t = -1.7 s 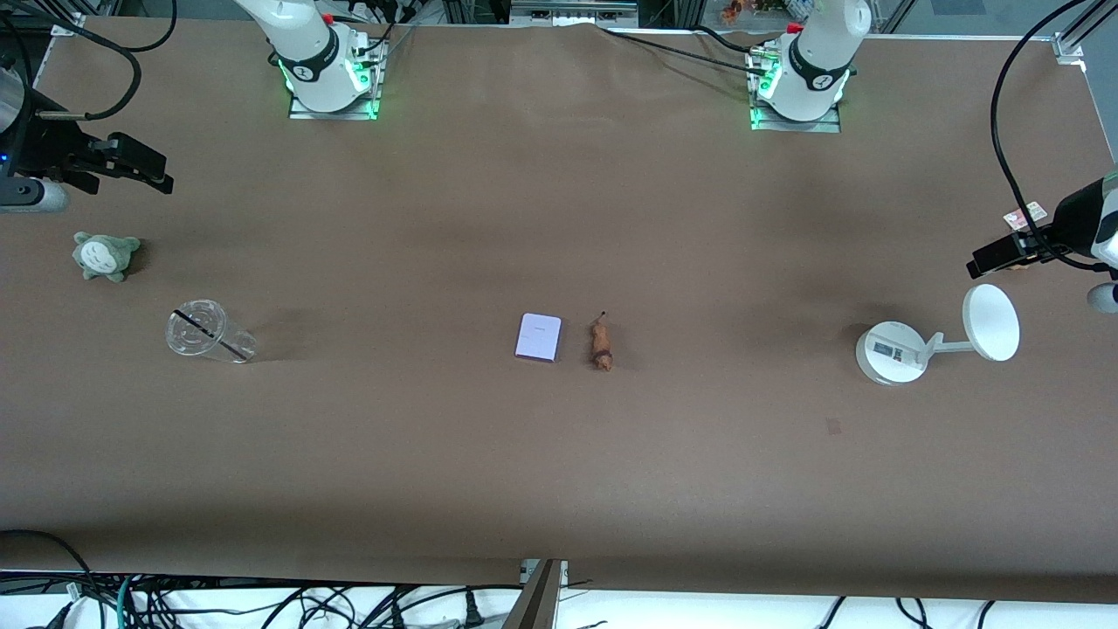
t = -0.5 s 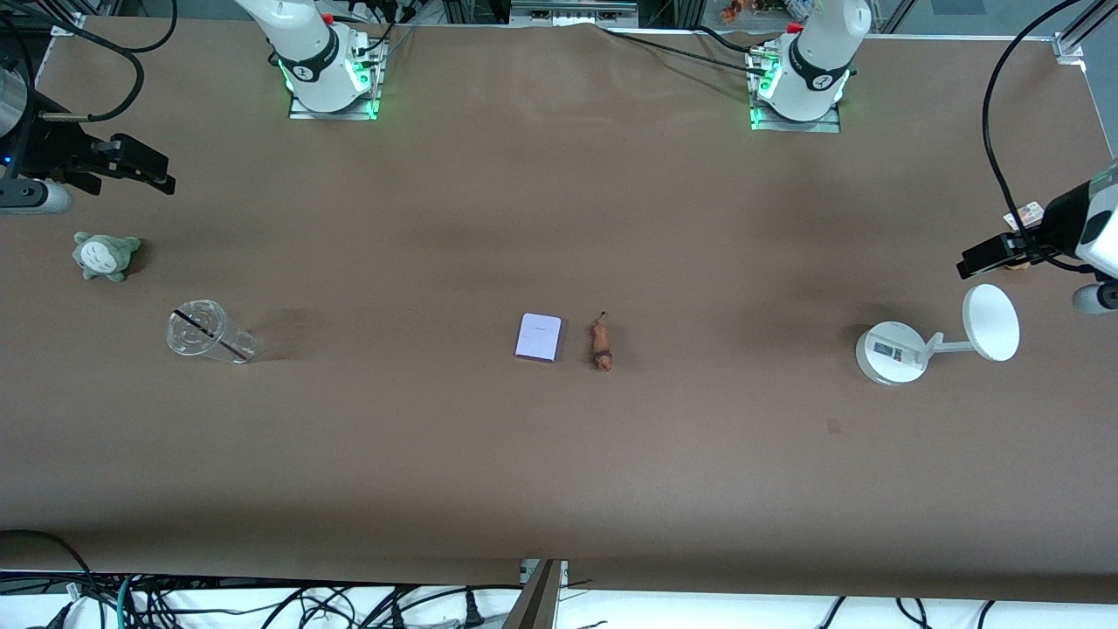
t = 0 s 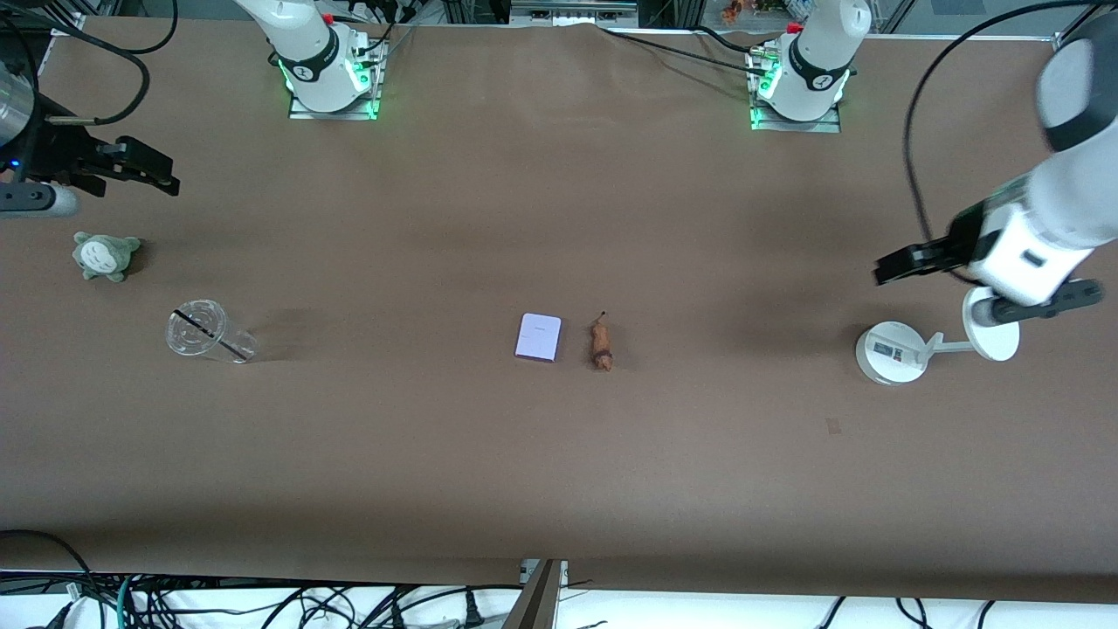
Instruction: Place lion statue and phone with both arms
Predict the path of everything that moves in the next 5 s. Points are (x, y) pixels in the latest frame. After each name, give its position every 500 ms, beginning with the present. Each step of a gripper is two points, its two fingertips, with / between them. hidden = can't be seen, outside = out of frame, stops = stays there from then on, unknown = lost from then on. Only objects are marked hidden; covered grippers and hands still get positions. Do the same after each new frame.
brown lion statue: (601, 344) (601, 344) (601, 344) (601, 344) hidden hidden hidden hidden hidden (826, 342) (827, 341)
robot's left gripper: (877, 278)/(936, 265) (697, 312)/(753, 302) (602, 323)/(652, 320) (582, 327)/(628, 323) (579, 343)/(625, 338) (589, 347)/(619, 343) (601, 356)/(619, 354) (707, 367)/(726, 366) (796, 349)/(815, 347) (822, 344)/(841, 344) (822, 343)/(840, 342)
robot's right gripper: (108, 191)/(175, 190) (132, 197)/(198, 194) (133, 197)/(199, 194) (133, 197)/(199, 194) (133, 197)/(199, 194) (133, 197)/(199, 194) (133, 197)/(199, 194) (160, 199)/(225, 196) (277, 226)/(339, 228) (374, 255)/(430, 261) (435, 284)/(487, 290)

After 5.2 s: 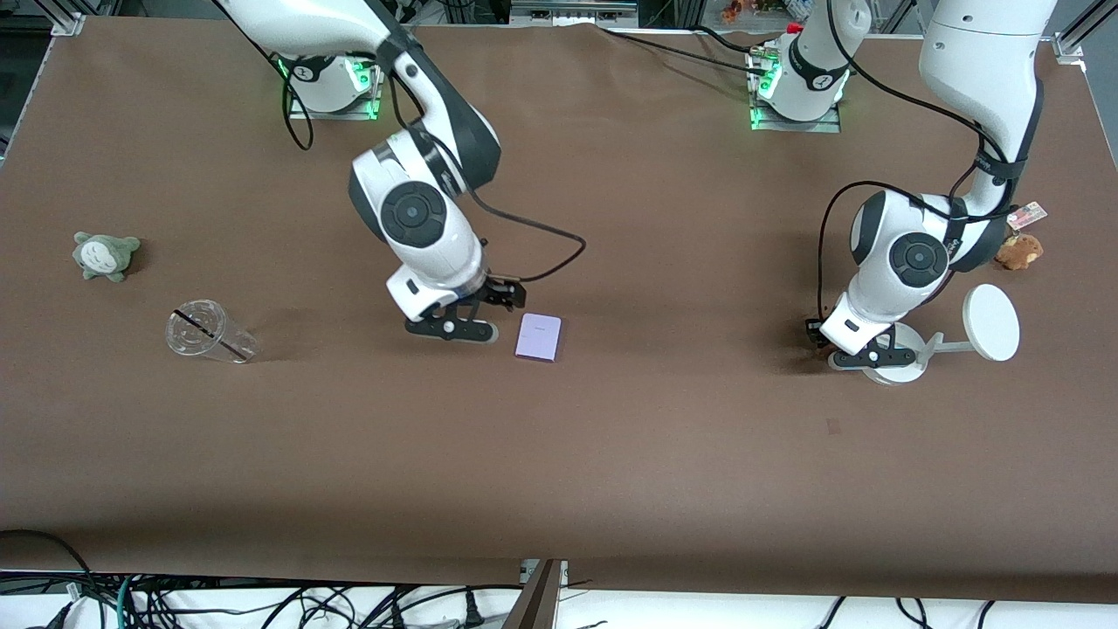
lavender folded phone: (538, 337) (538, 337) (538, 337) (538, 337) (538, 337) (538, 337) (504, 342) (420, 320) (334, 313) (253, 307) (275, 323)
robot's left gripper: (821, 342)/(840, 342) (812, 343)/(852, 341) (809, 340)/(859, 337) (852, 325)/(912, 320) (925, 294)/(987, 280) (970, 260)/(1035, 247) (964, 252)/(1029, 240) stops
robot's right gripper: (456, 299)/(507, 305) (492, 324)/(539, 329) (506, 333)/(551, 339) (508, 337)/(551, 344) (516, 338)/(559, 345) (517, 341)/(555, 347) (487, 347)/(527, 351) (380, 318)/(430, 314) (237, 302)/(291, 290) (226, 318)/(276, 308) (253, 335)/(296, 328)

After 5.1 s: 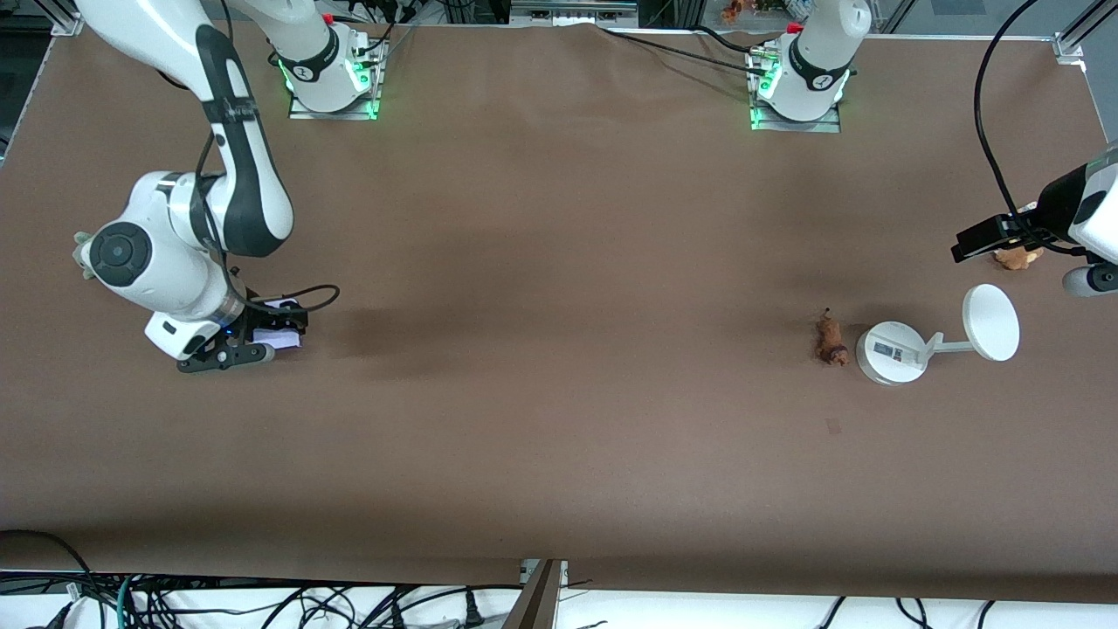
lavender folded phone: (278, 325) (293, 341) (299, 345) stops
robot's right gripper: (256, 336)/(299, 330) (270, 352)/(311, 346) (283, 356)/(323, 351) (284, 357)/(324, 352) (284, 357)/(324, 351) (281, 359)/(326, 353) (273, 350)/(320, 343) (217, 293)/(268, 283) (143, 222)/(207, 211) (140, 213)/(208, 204) (140, 213)/(208, 204)

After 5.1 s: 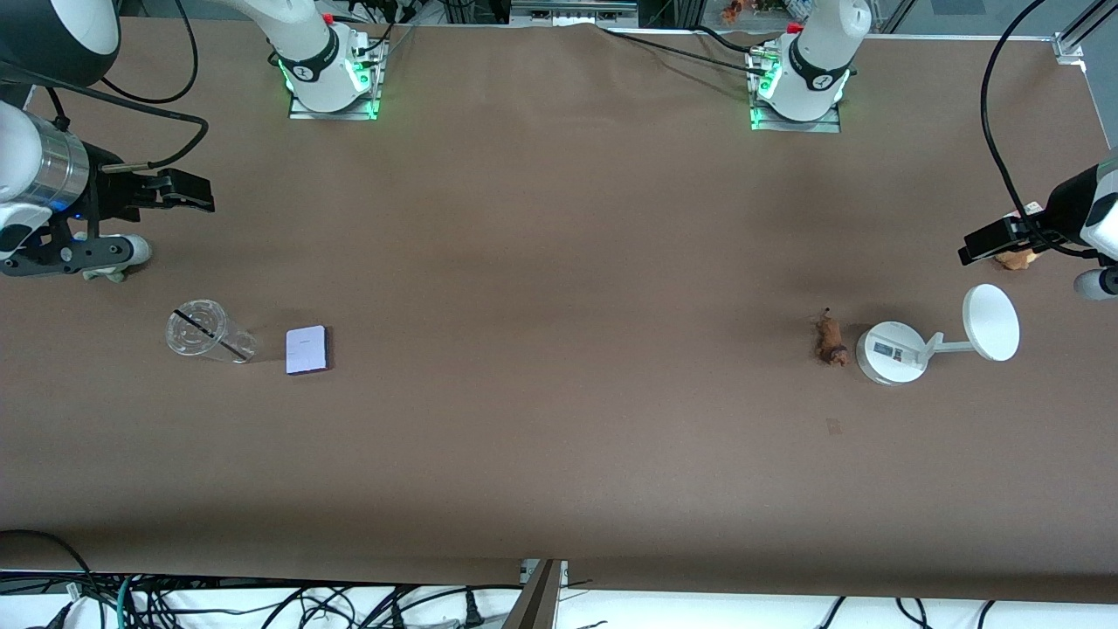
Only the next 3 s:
robot's right gripper: (140, 213)/(208, 204) (139, 215)/(206, 206) (109, 205)/(175, 196) (102, 179)/(168, 171) (69, 161)/(137, 157) (87, 162)/(153, 157) (89, 165)/(156, 159)

